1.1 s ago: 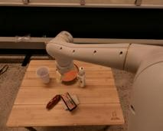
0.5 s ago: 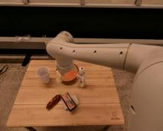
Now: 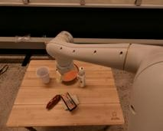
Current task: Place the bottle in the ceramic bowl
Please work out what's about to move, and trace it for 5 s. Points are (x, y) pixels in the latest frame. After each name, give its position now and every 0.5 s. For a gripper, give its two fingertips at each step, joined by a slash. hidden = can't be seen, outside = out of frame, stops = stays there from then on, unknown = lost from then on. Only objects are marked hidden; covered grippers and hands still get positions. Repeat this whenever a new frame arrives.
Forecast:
small white bottle: (81, 78) (81, 78) (81, 78) (81, 78) (81, 78) (81, 78) (82, 78) (82, 78) (81, 76) (80, 70) (75, 68)
robot's right gripper: (74, 73)/(59, 85) (74, 73)/(59, 85) (74, 73)/(59, 85) (74, 73)/(59, 85) (81, 66)/(67, 79) (87, 64)/(74, 75) (87, 67)/(75, 77) (85, 70)/(78, 76) (83, 70)/(81, 72) (81, 64)/(79, 66) (75, 62)/(73, 64)

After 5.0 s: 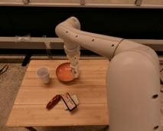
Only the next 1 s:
small white bottle: (75, 68) (73, 69) (72, 70)
robot's right gripper: (75, 62)/(73, 64) (74, 61)/(70, 65) (75, 57)/(65, 68)

